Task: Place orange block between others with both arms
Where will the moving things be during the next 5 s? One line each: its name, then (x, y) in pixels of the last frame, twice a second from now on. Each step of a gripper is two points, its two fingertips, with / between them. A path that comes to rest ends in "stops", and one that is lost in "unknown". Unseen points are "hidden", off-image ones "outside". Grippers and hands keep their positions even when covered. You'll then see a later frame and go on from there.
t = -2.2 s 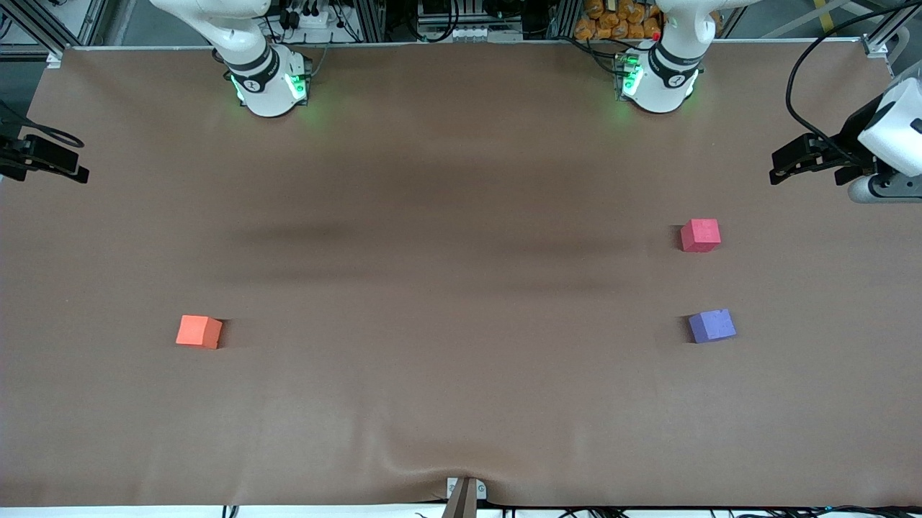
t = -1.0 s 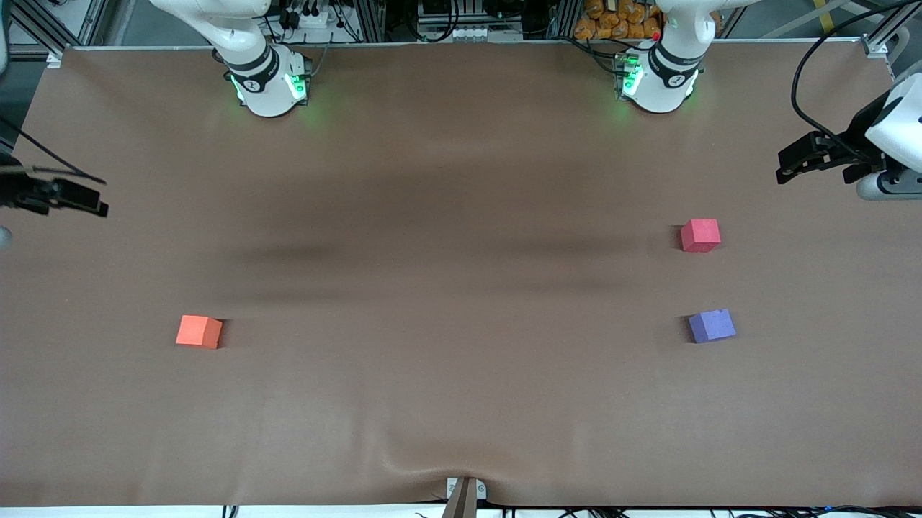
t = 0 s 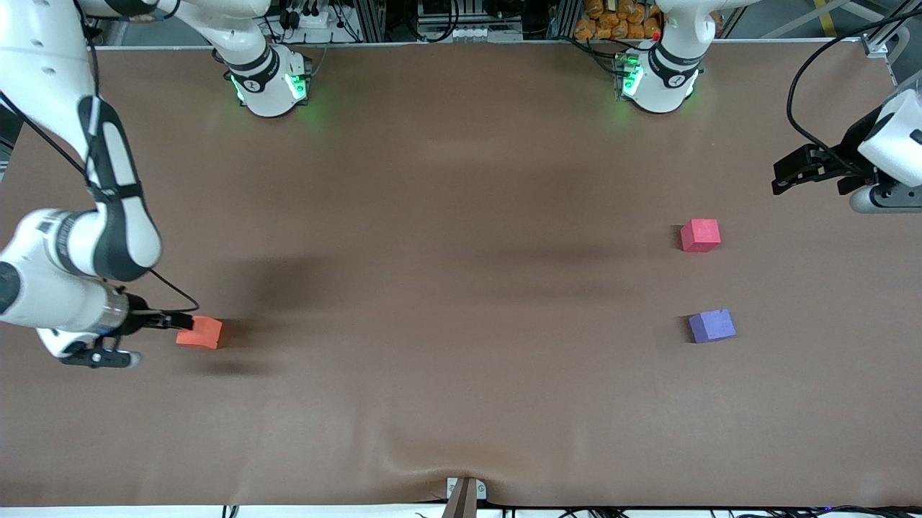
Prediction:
orange block: (199, 332) (199, 332) (199, 332) (198, 332) (212, 335) (285, 334) (384, 313) (446, 285) (471, 269) stops
robot's left gripper: (777, 190)/(837, 189) (773, 195)/(833, 194) (768, 198)/(826, 197) (765, 200)/(824, 200) (767, 201)/(825, 200) (768, 203)/(826, 202) (772, 204)/(831, 204) (773, 206)/(832, 205) (768, 208)/(826, 207) (763, 204)/(821, 204) (734, 203)/(792, 204)
robot's right gripper: (146, 322)/(187, 324) (170, 329)/(209, 330) (166, 330)/(206, 330) (180, 334)/(212, 334) (187, 337)/(210, 337) (283, 339)/(307, 336) (377, 313)/(399, 312) (446, 282)/(467, 282) (461, 270)/(482, 270) (453, 273)/(487, 271) (438, 264)/(478, 263)

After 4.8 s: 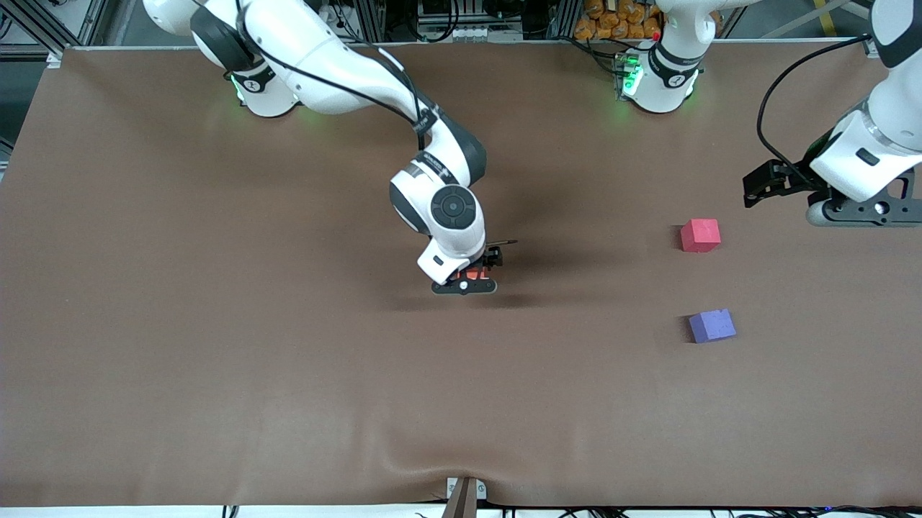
robot's left gripper: (748, 203)/(807, 204) (701, 208)/(758, 212) (602, 225)/(656, 229) (525, 257)/(571, 261) (486, 255)/(530, 257) (460, 259)/(499, 262) (455, 263)/(493, 263) (452, 263)/(489, 262) (459, 264)/(483, 263) (479, 265)/(500, 263) (580, 294)/(606, 287)
robot's right gripper: (448, 267)/(487, 266) (394, 282)/(437, 282) (296, 317)/(341, 320) (187, 302)/(233, 307) (82, 259)/(133, 260) (46, 215)/(103, 215) (27, 202)/(87, 202) (29, 201)/(89, 200) (34, 196)/(93, 195) (31, 194)/(90, 193) (24, 180)/(84, 180)

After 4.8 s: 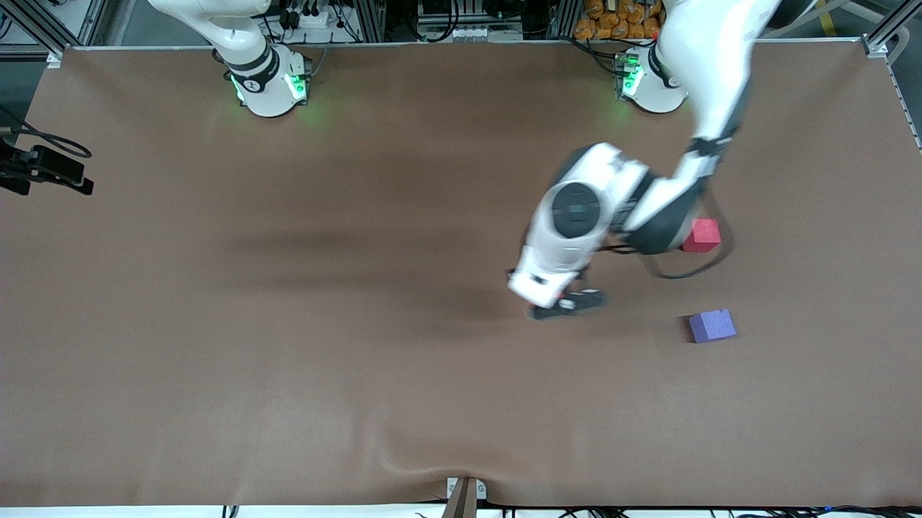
robot's left gripper: (529, 285)/(554, 280) (661, 295)/(688, 290) (714, 289)/(738, 285) (701, 278)/(722, 276) stops
robot's right gripper: (30, 189)/(89, 189) (13, 166)/(73, 167) (16, 167)/(76, 167) (26, 170)/(84, 170) (33, 170)/(91, 170) (29, 176)/(87, 175) (28, 179)/(86, 179) stops

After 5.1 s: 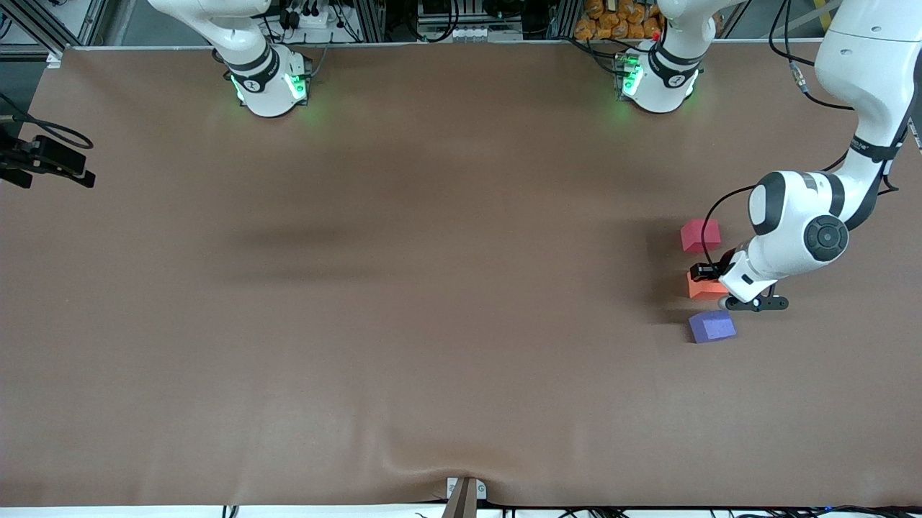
robot's left gripper: (696, 278)/(717, 277) (696, 278)/(717, 277) (688, 279)/(724, 277) (715, 282)/(757, 278) (765, 270)/(816, 266) (797, 236)/(857, 231) (814, 193)/(876, 186) (813, 183)/(873, 176) (804, 180)/(865, 174) (818, 167)/(879, 160) (814, 162)/(875, 156)

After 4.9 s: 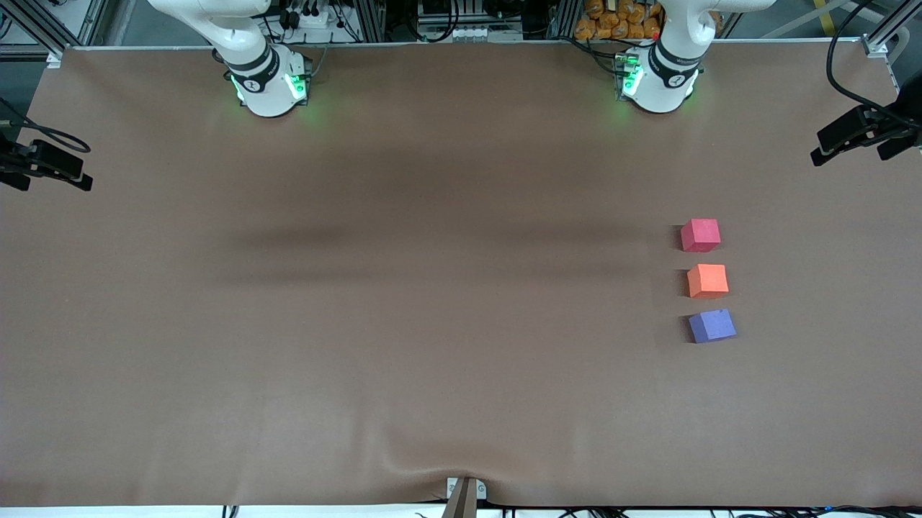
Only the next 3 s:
robot's left gripper: (816, 161)/(877, 155) (801, 163)/(861, 158) (801, 166)/(861, 161) stops

